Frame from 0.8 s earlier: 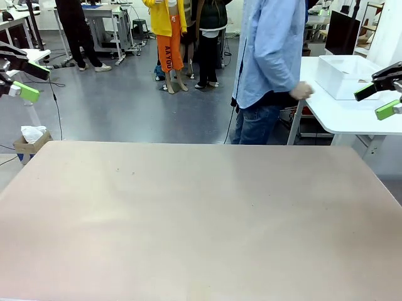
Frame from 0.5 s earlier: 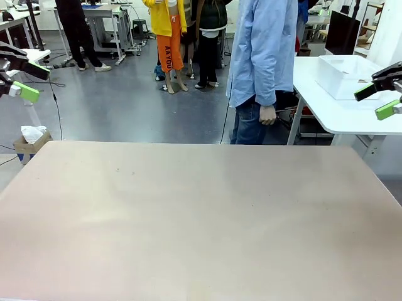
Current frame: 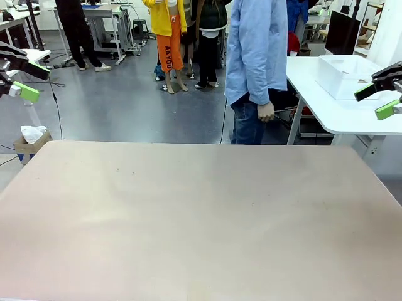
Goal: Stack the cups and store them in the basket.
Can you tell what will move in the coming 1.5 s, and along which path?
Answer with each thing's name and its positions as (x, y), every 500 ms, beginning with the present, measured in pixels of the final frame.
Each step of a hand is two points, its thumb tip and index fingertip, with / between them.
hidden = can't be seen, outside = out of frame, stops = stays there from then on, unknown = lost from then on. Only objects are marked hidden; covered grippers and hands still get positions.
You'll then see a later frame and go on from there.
human hand: (273, 115)/(271, 119) (253, 117)/(250, 120) (257, 117)/(254, 120) (261, 117)/(258, 120)

